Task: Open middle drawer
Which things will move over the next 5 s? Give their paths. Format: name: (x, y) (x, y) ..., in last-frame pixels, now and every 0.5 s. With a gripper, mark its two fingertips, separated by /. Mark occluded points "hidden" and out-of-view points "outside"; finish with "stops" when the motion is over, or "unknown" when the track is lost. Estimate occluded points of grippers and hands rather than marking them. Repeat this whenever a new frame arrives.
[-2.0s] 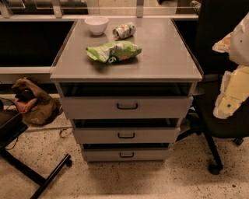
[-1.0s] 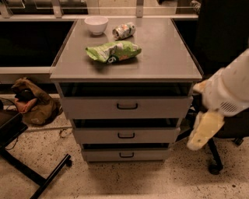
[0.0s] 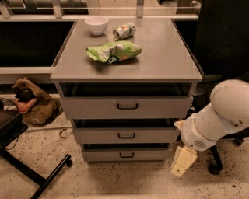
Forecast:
robot gripper: (175, 124)/(175, 174) (168, 135)/(167, 183) (161, 147)/(159, 192) (152, 141)/(149, 185) (144, 134)/(140, 178) (134, 130)/(132, 172) (133, 129)/(132, 171) (134, 127)/(130, 166) (134, 124)/(129, 161) (134, 124)/(128, 160) (133, 121)/(127, 156)

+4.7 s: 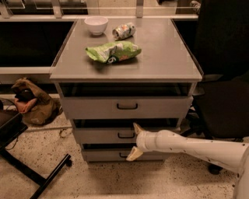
gray drawer with black handle: (126, 131) (126, 131) (126, 131) (126, 132) (126, 134) (126, 138) (126, 140) (126, 141) (126, 141) (127, 143) (127, 143)
robot gripper: (134, 124)/(128, 160) (133, 120)/(127, 155) (133, 119)/(126, 153) (134, 120)/(127, 152) (134, 126)/(129, 161) (135, 135)/(131, 173) (136, 140)/(132, 177) (136, 141)/(132, 179) (138, 143)/(133, 183) (141, 151)/(135, 191) (143, 156)/(136, 197)

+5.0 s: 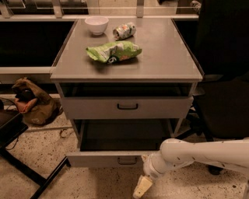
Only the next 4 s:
gray drawer with black handle: (127, 143) (127, 143) (127, 143) (127, 143) (128, 143) (128, 143) (127, 145) (127, 148) (127, 151)
robot gripper: (143, 156)/(136, 197) (142, 152)/(134, 195) (139, 144)/(131, 188) (139, 141)/(132, 181) (140, 141)/(133, 178) (143, 143)/(135, 180) (144, 148)/(137, 186) (148, 156)/(140, 196) (149, 161)/(141, 197)

